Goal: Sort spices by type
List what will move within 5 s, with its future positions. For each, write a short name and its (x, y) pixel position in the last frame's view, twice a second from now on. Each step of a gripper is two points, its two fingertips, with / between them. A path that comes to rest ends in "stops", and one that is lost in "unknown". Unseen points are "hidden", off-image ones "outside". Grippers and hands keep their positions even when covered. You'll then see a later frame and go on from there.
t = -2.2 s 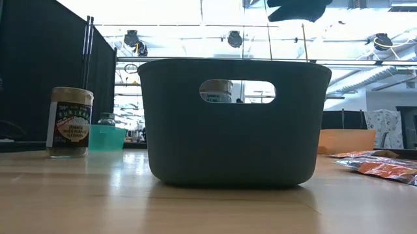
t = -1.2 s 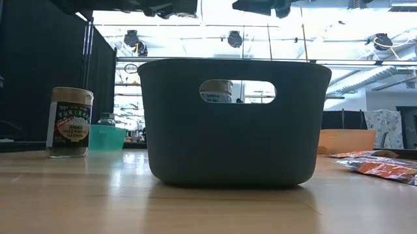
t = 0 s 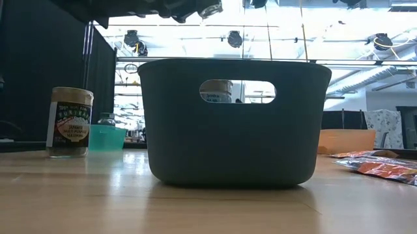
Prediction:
small glass spice jar with dark label: (207, 1) (203, 15) (203, 9) (205, 10) (205, 14) (211, 18) (222, 23) (225, 25) (227, 28) (224, 32) (190, 43)
robot's left gripper: outside (212, 19)/(212, 15) (214, 9)/(213, 3) (215, 7)/(214, 1) (216, 11)/(214, 6) (215, 16)/(215, 9) (212, 18)/(215, 11) outside (233, 4)/outside (230, 5)/outside (195, 25)/(203, 20)
robot's right gripper: outside outside outside/(221, 1) outside/(211, 3) (197, 1)/(202, 10) (200, 6)/(203, 10) (224, 22)/(227, 25) (224, 25)/(226, 27) (224, 26)/(226, 28) (223, 25)/(227, 28) (232, 19)/(238, 23)

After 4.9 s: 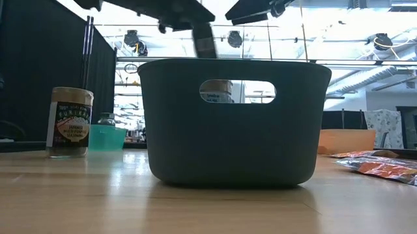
small glass spice jar with dark label: (204, 39) (136, 58) (115, 79) (95, 101) (93, 108) (89, 114) (86, 122) (78, 129) (78, 129) (78, 129) hidden
robot's left gripper: (207, 20)/(214, 14) (137, 47)/(148, 46) (107, 71)/(121, 72) (92, 83)/(106, 85) (89, 91)/(104, 92) (84, 94)/(99, 96) (83, 102)/(98, 104) (78, 108)/(96, 112) (78, 108)/(96, 112) (80, 99)/(98, 102) (109, 91)/(125, 89)
robot's right gripper: (228, 17)/(234, 22) (236, 34)/(243, 35) (239, 41)/(246, 41) stops

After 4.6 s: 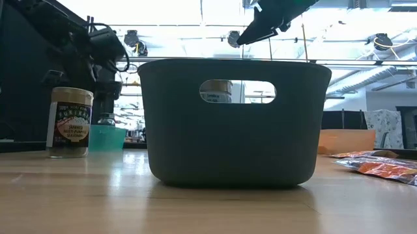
robot's left gripper: (83, 99)/(100, 102) (123, 85)/(137, 82) (162, 33)/(168, 20) (143, 24)/(145, 10) (85, 47)/(76, 39) (85, 46)/(76, 37) (87, 45)/(78, 37) (82, 43)/(71, 32) (88, 46)/(80, 38) (83, 63)/(69, 55) (83, 85)/(71, 77)

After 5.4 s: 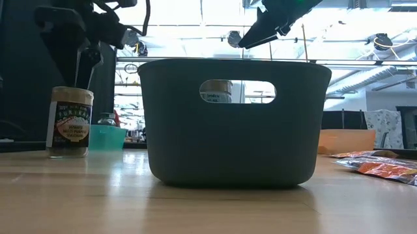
furikake seasoning jar with tan lid: (70, 122) (70, 122) (70, 122) (70, 122) (70, 122) (69, 122) (80, 102) (100, 68) (120, 34) (146, 24) (173, 19)
robot's left gripper: (83, 89)/(71, 80) (80, 89)/(67, 78) (79, 89)/(67, 78) (83, 91)/(73, 82) (83, 99)/(72, 94) (81, 99)/(72, 93) (82, 97)/(74, 93) (92, 72)/(83, 61) (122, 29)/(111, 3) outside outside
robot's right gripper: (241, 45)/(246, 46) (241, 45)/(246, 46) (241, 46)/(247, 47) (241, 46)/(247, 47) (242, 47)/(247, 48) (242, 48)/(248, 49) (242, 48)/(248, 49) (242, 48)/(248, 49) (243, 50)/(249, 50) (259, 54)/(263, 55) (277, 55)/(281, 59)

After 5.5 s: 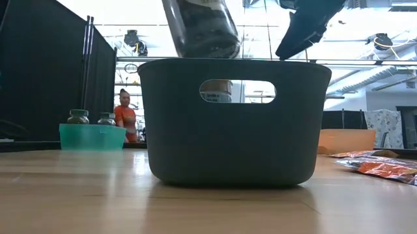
furikake seasoning jar with tan lid: (200, 14) (193, 33) (186, 51) (187, 52) (188, 52) (208, 95) (224, 106) (227, 106) (227, 106) (227, 106) (223, 106)
robot's left gripper: outside (196, 19)/outside (194, 38)/(185, 7) (196, 39)/(187, 6) (198, 38)/(189, 4) (198, 38)/(189, 4) (200, 36)/(190, 4) (180, 3)/outside outside (147, 21)/(144, 21) (147, 21)/(145, 21)
robot's right gripper: (277, 55)/(281, 59) (276, 54)/(280, 59) (278, 60)/(282, 64) (278, 59)/(281, 63) (278, 59)/(281, 63) (278, 59)/(281, 63) (277, 59)/(281, 63) (274, 24)/(267, 39) (251, 46)/(250, 47) (278, 53)/(278, 54) (257, 96)/(257, 96)

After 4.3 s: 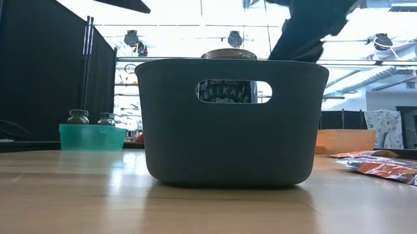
furikake seasoning jar with tan lid: (227, 106) (227, 106) (218, 106) (208, 106) (205, 105) (205, 105) (205, 105) (200, 105) stops
robot's left gripper: (151, 6)/(149, 5) (147, 21)/(145, 21) (148, 20)/(146, 20) (148, 19)/(146, 19) (148, 19)/(146, 19) (148, 19)/(146, 19) (148, 19)/(146, 19) (148, 20)/(146, 19) (148, 20)/(146, 19) (148, 20)/(146, 19) (151, 15)/(150, 12)
robot's right gripper: (272, 58)/(272, 58) (269, 85)/(269, 85) (250, 97)/(250, 97) (239, 85)/(239, 85) (246, 108)/(246, 108) (228, 99)/(228, 99) (249, 96)/(249, 96) (231, 70)/(231, 70) (241, 105)/(241, 105) (226, 97)/(226, 97) (260, 83)/(260, 83)

